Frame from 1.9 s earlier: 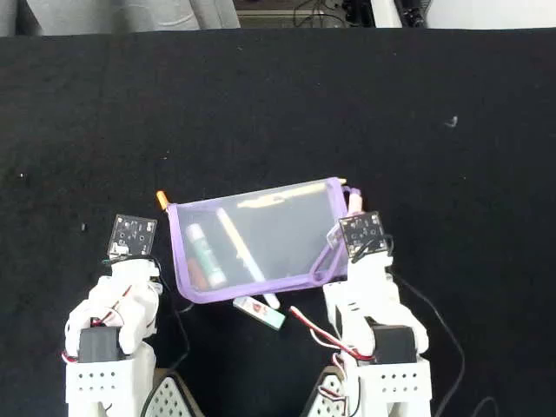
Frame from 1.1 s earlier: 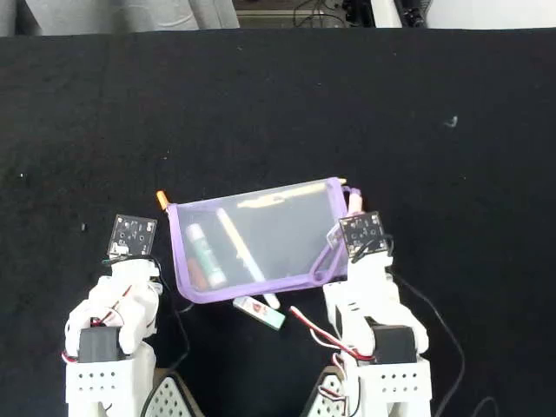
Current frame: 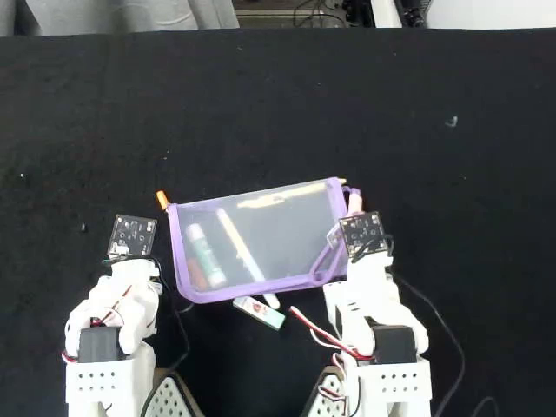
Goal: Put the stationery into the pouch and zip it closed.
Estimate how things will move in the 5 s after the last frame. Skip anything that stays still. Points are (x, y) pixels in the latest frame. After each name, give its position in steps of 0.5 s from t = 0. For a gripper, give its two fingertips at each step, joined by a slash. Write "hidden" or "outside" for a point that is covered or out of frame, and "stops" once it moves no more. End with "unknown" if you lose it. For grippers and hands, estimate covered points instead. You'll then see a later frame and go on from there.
right gripper: (352, 262)/(361, 261) (352, 262)/(361, 261) (353, 262)/(361, 261) (357, 261)/(366, 260) (361, 260)/(371, 259) (359, 235)/(376, 233) (357, 210)/(381, 208) (356, 191)/(387, 189) (358, 197)/(392, 197) (360, 200)/(389, 201) (359, 195)/(373, 195)

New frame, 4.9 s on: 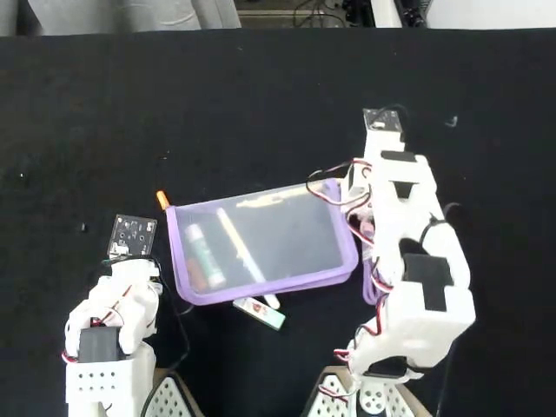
purple mesh zipper pouch: (261, 242) (268, 228) (280, 204) (311, 145) (345, 92) (345, 67) (325, 82) (332, 84) (351, 93) (353, 123) (354, 162)
right gripper: (359, 202)/(373, 202) (362, 171)/(375, 171) (365, 131)/(378, 130) (368, 56)/(382, 55) (368, 9)/(383, 8) (358, 0)/(373, 0) (348, 3)/(363, 3) (382, 24)/(395, 24) (414, 64)/(427, 65) (402, 126)/(415, 124) (351, 204)/(362, 198)

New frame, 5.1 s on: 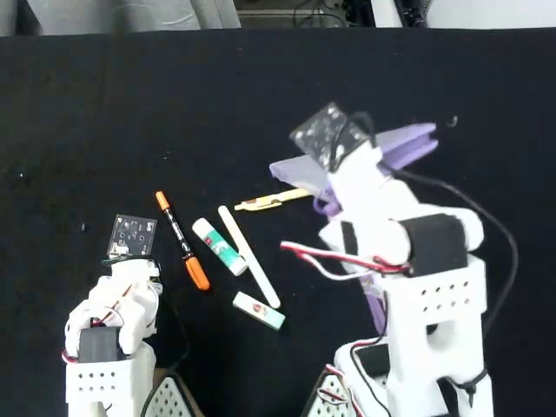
purple mesh zipper pouch: (354, 170) (318, 206) (316, 205) (314, 205) (314, 203) (314, 201) (314, 201) (314, 201) (314, 201) (314, 201) (318, 199)
left gripper: (135, 261)/(144, 262) (135, 261)/(144, 262) (135, 260)/(144, 261) (136, 259)/(147, 262) (140, 257)/(159, 269) (144, 256)/(171, 277) (152, 249)/(185, 272) (165, 238)/(200, 260) (188, 233)/(231, 261) (204, 230)/(250, 261) (224, 224)/(264, 257)
right gripper: (340, 221)/(350, 214) (286, 264)/(294, 255) (283, 260)/(291, 252) (280, 257)/(288, 248) (279, 254)/(287, 246) stops

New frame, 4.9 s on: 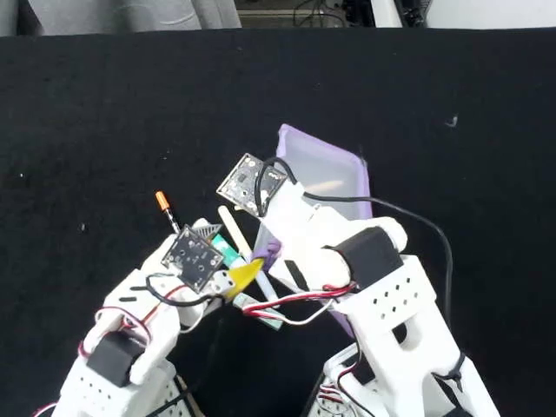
purple mesh zipper pouch: (316, 200) (323, 194) (313, 184) (292, 178) (272, 171) (267, 171) (286, 181) (295, 182) (297, 179) (295, 176) (287, 172)
left gripper: (222, 225)/(263, 259) (230, 219)/(268, 252) (240, 213)/(245, 221) (219, 203)/(224, 209) (198, 193)/(204, 198) (193, 190)/(204, 197) (212, 197)/(236, 212) (224, 196)/(253, 214) (230, 188)/(258, 206) (231, 181)/(255, 195) (226, 173)/(237, 179)
right gripper: (278, 251)/(286, 242) (279, 251)/(287, 242) (278, 251)/(286, 242) (302, 242)/(310, 234) (325, 234)/(335, 225) (341, 231)/(351, 222) (345, 238)/(355, 229) (347, 241)/(356, 231) (347, 241)/(356, 231) (345, 240)/(360, 227) (341, 239)/(371, 218)

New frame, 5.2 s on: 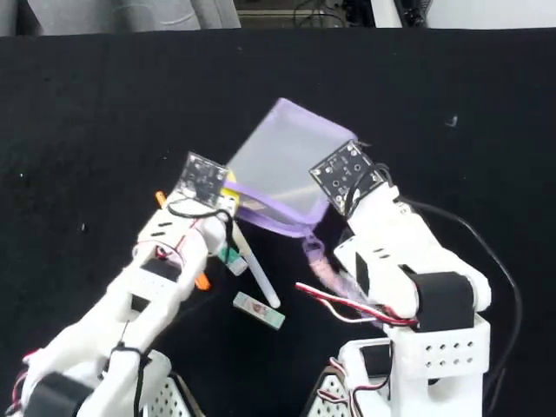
purple mesh zipper pouch: (283, 170) (200, 155) (117, 139) (102, 139) (87, 139) (97, 139) (146, 140) (193, 141) (238, 143) (247, 143) (248, 143)
yellow pen: (289, 195) (289, 195) (289, 195) (289, 195) (289, 195) (299, 180) (322, 142) (350, 104) (395, 64) (378, 60) (346, 64)
left gripper: (223, 169)/(230, 173) (144, 156)/(151, 159) (64, 142)/(72, 146) (49, 148)/(56, 151) (34, 153)/(41, 156) (43, 152)/(50, 154) (90, 140)/(98, 142) (136, 131)/(145, 133) (180, 130)/(190, 133) (190, 130)/(199, 133) (190, 130)/(200, 133)
right gripper: (340, 238)/(375, 214) (318, 231)/(351, 205) (296, 224)/(327, 195) (289, 217)/(309, 193) (281, 209)/(292, 190) (282, 185)/(288, 170) (298, 135)/(306, 123) (320, 85)/(330, 76) (367, 30)/(382, 23) (350, 26)/(368, 21) (318, 35)/(338, 30)

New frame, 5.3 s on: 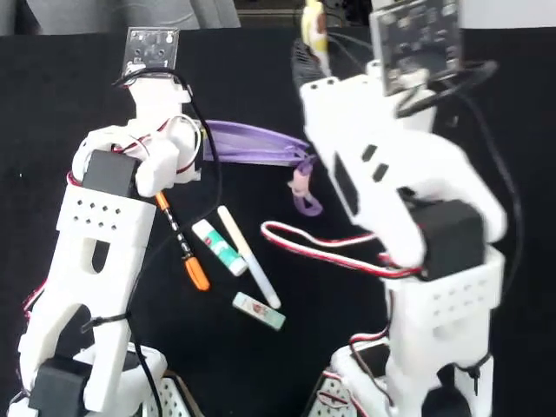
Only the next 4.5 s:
purple mesh zipper pouch: (248, 143) (249, 144) (249, 146) (249, 151) (247, 152) (244, 148) (241, 143) (237, 141) (233, 139) (229, 137)
yellow pen: (327, 66) (292, 90) (258, 113) (240, 136) (238, 148) (240, 154) (242, 160) (238, 155) (233, 146) (228, 139)
left gripper: (190, 130)/(200, 133) (190, 133)/(199, 136) (190, 136)/(198, 139) (189, 142)/(198, 145) (188, 141)/(197, 144) (186, 134)/(195, 137) (184, 127)/(193, 129) (179, 125)/(189, 127) (174, 124)/(183, 127) (169, 124)/(179, 127)
right gripper: (298, 41)/(321, 36) (267, 68)/(290, 60) (236, 94)/(259, 85) (219, 121)/(241, 109) (219, 140)/(238, 127) (223, 155)/(240, 140) (228, 170)/(242, 153) (226, 161)/(246, 140) (222, 145)/(250, 121) (219, 133)/(253, 105)

